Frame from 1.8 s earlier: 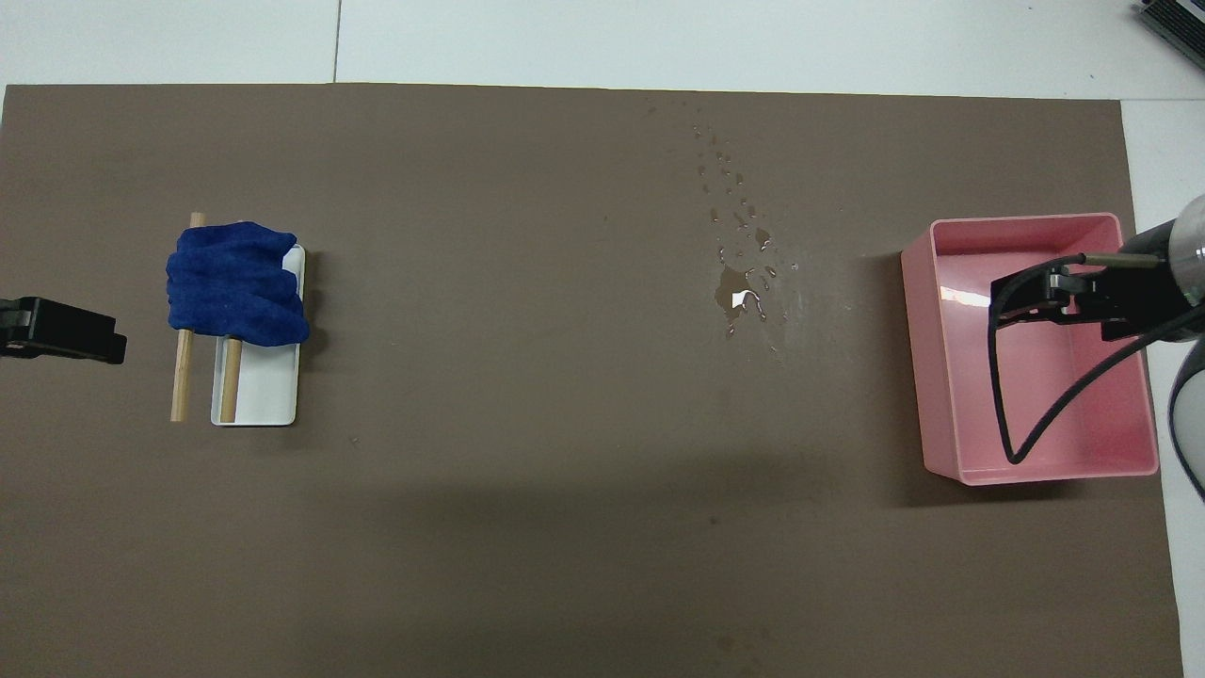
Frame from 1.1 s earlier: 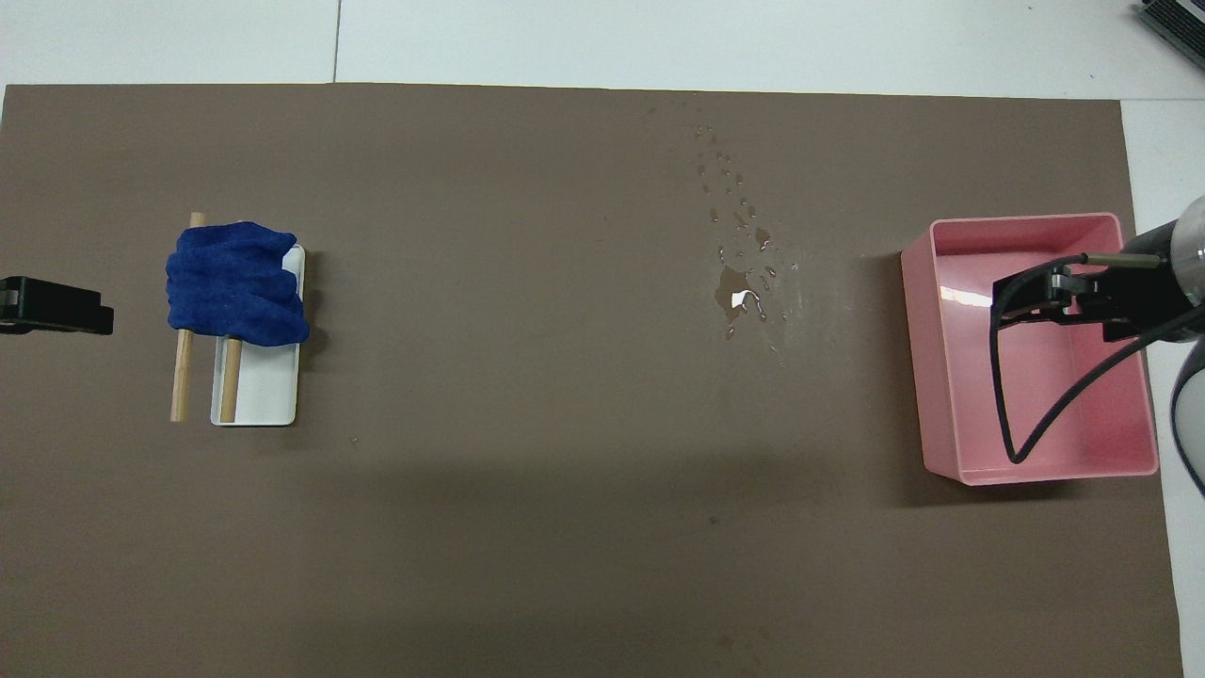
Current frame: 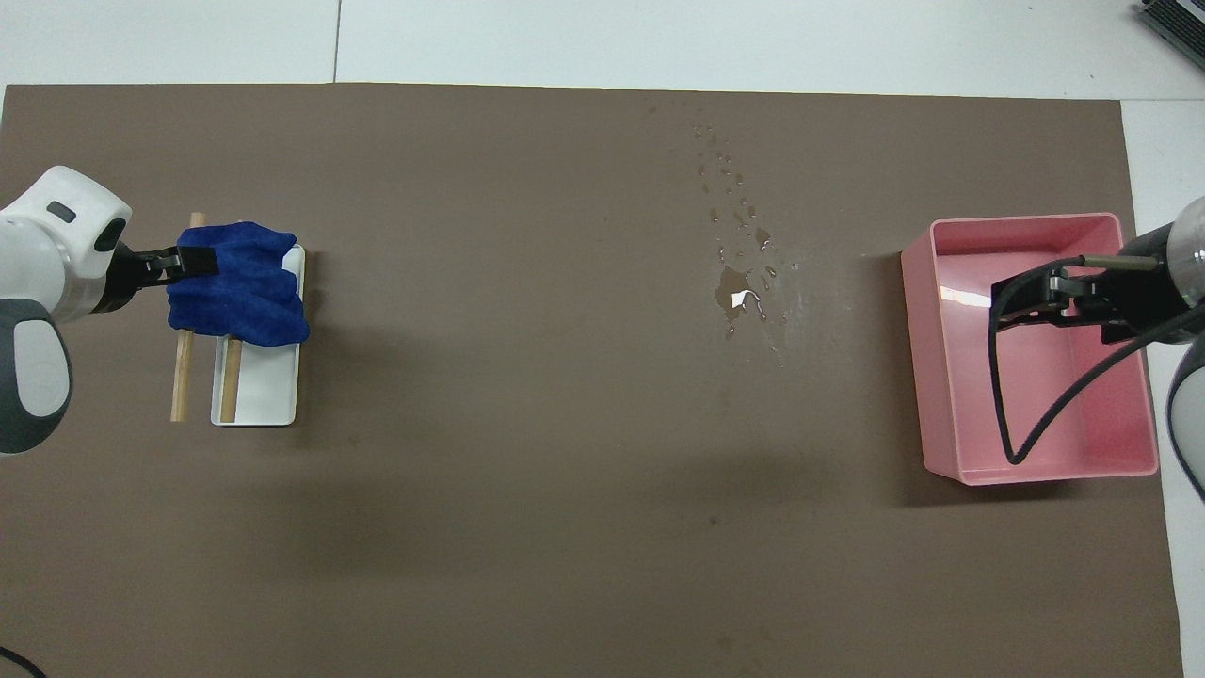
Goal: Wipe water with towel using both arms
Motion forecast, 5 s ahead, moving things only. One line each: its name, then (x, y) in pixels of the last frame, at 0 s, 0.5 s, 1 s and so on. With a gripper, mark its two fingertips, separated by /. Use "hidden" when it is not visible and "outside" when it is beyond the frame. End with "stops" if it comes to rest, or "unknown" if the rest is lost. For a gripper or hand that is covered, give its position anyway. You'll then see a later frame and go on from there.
blue towel: (237, 283) (239, 283) (239, 283) (239, 283) (238, 283) (237, 282) (235, 281) (244, 279) (373, 310) (546, 339) (570, 315)
robot's left gripper: (207, 261)/(133, 276) (207, 274)/(166, 282) (196, 276)/(176, 281) (197, 277)/(177, 281) (202, 273)/(167, 280) (200, 270)/(167, 276) (184, 268)/(175, 270) (176, 256)/(168, 257) (329, 271)/(322, 277) (492, 307)/(489, 316) (511, 286)/(511, 296)
robot's right gripper: (1103, 331)/(997, 319) (1103, 331)/(997, 320) (1103, 332)/(998, 320) (1103, 333)/(997, 322) (1102, 334)/(997, 323) (1102, 335)/(996, 324) (1102, 336)/(996, 325) (1101, 336)/(996, 325) (1099, 337)/(994, 326) (1000, 344)/(907, 311) (857, 353)/(801, 265)

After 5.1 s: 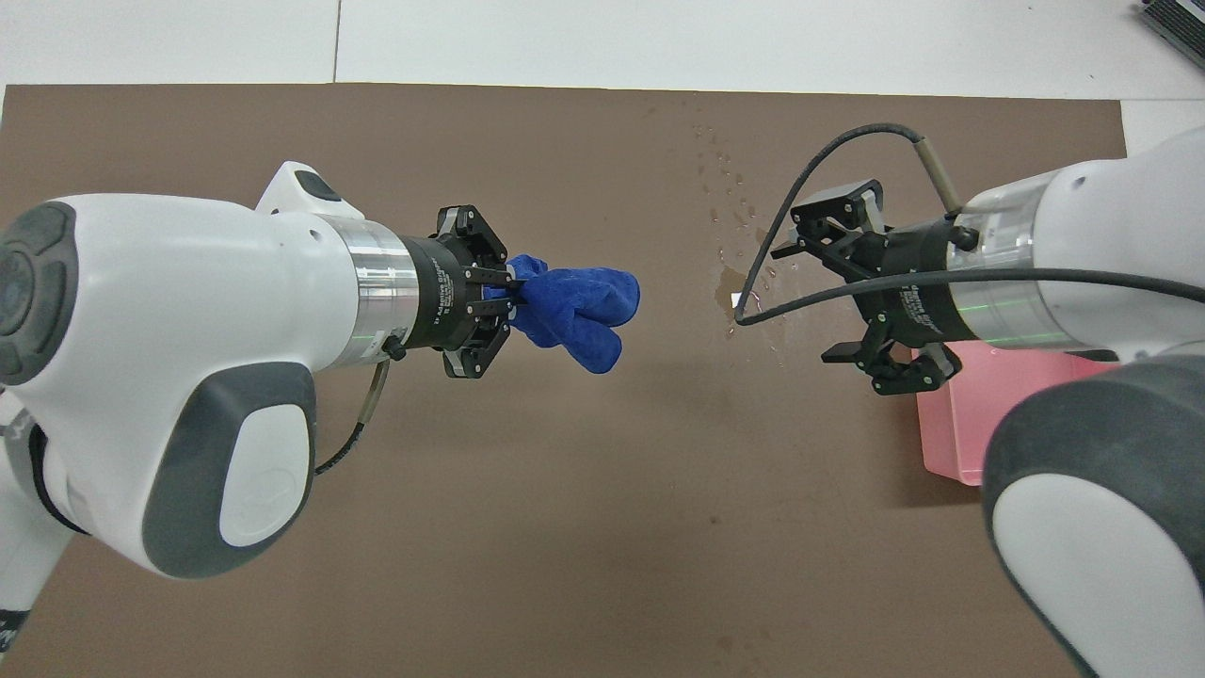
blue towel: (574, 309) (623, 300) (641, 308) (643, 308) (671, 271) (719, 228) (730, 186) (734, 194) (737, 231) (751, 311) (802, 381)
robot's left gripper: (520, 282)/(520, 292) (566, 272)/(567, 282) (598, 277)/(599, 287) (608, 281)/(610, 292) (608, 274)/(611, 299) (545, 212)/(530, 313) (340, 199)/(280, 264) (172, 274)/(68, 281) (120, 301)/(11, 296) (118, 303)/(9, 298) (117, 310)/(9, 305)
robot's right gripper: (829, 348)/(782, 254) (716, 338)/(696, 241) (671, 342)/(658, 250) (650, 327)/(643, 286) (668, 302)/(665, 292) (742, 219)/(738, 210) (738, 171)/(733, 165) (749, 182)/(743, 179) (743, 227)/(738, 224) (761, 314)/(755, 310) (797, 395)/(790, 391)

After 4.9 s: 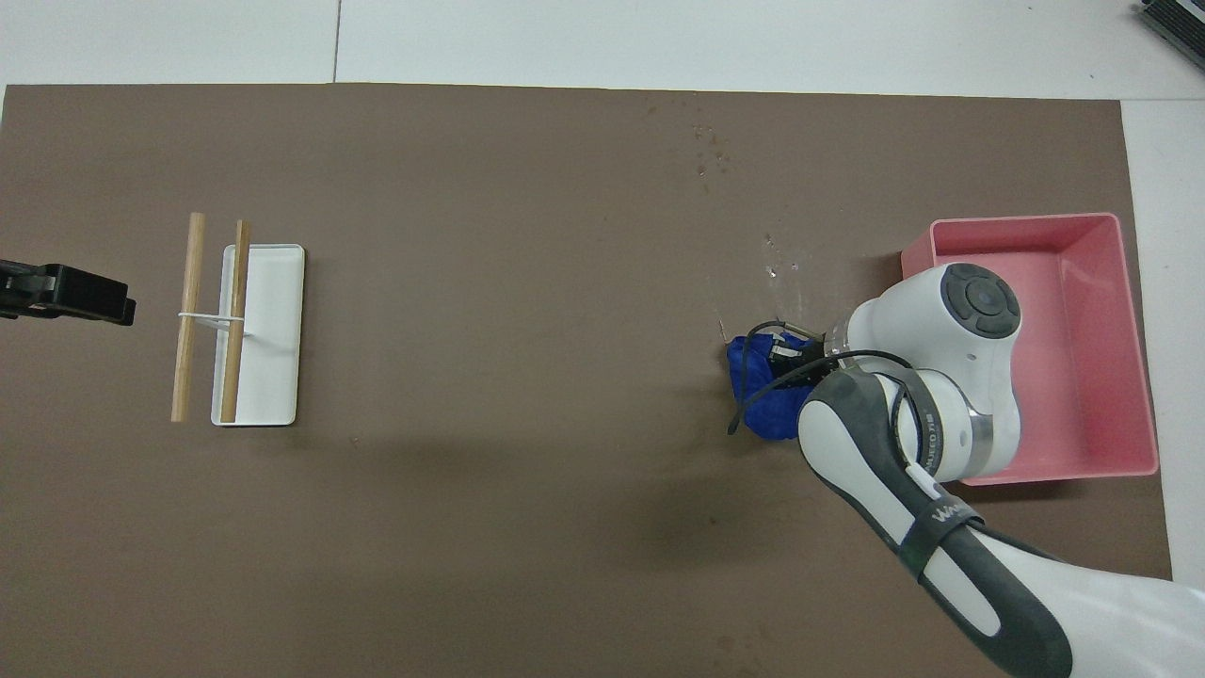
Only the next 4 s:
blue towel: (776, 384) (895, 370) (1013, 357) (1051, 413) (1025, 424) (998, 423) stops
robot's right gripper: (787, 385)/(781, 381) (883, 383)/(875, 379) (1025, 346)/(1016, 341) (1066, 405)/(1058, 401) (1042, 416)/(1034, 413) (1081, 404)/(1019, 382) (1159, 335)/(1060, 319) (1175, 312)/(1060, 304) (1154, 311)/(1042, 301)

